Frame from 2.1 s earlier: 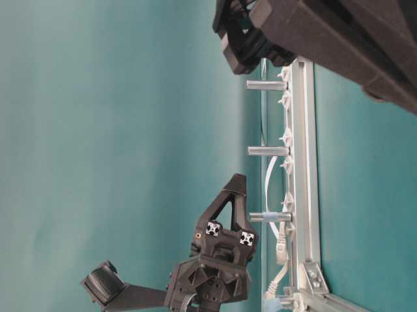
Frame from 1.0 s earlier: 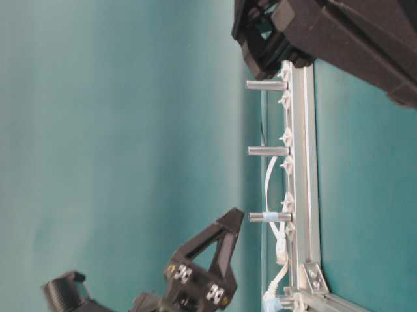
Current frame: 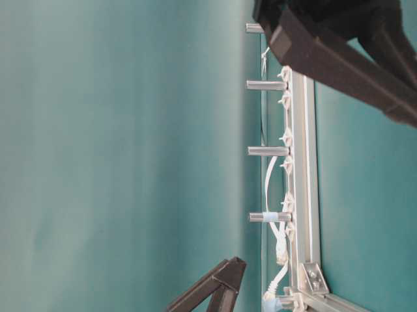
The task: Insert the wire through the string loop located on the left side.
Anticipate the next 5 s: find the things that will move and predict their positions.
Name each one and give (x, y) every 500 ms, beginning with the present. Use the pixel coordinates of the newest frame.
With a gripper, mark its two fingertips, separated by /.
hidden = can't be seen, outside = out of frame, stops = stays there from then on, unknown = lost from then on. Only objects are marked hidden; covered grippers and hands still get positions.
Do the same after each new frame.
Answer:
left gripper: (242, 261)/(234, 259) (248, 265)/(236, 264) (250, 266)/(236, 266) (251, 267)/(237, 267) (253, 268)/(238, 268) (253, 268)/(238, 268) (253, 268)/(238, 268) (255, 270)/(240, 268) (259, 271)/(243, 269) (261, 273)/(245, 269) (263, 274)/(246, 271)

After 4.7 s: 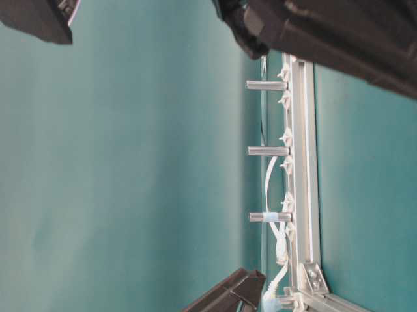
black wire with USB plug: hidden hidden (412, 133) (387, 136) (389, 136) (390, 135) (392, 135) (394, 135) (397, 134) (404, 149) (412, 193)
left gripper: (262, 274)/(246, 270) (264, 275)/(247, 271) (274, 284)/(257, 278) (279, 287)/(261, 279) (281, 289)/(262, 280) (285, 294)/(265, 284) outside outside outside outside outside
right gripper: outside outside (416, 140)/(408, 142) (394, 150)/(382, 153) (396, 149)/(385, 152) (397, 148)/(386, 151) (400, 148)/(388, 151) (401, 148)/(390, 151) (405, 147)/(393, 150) (412, 171)/(400, 173) (415, 238)/(410, 240)

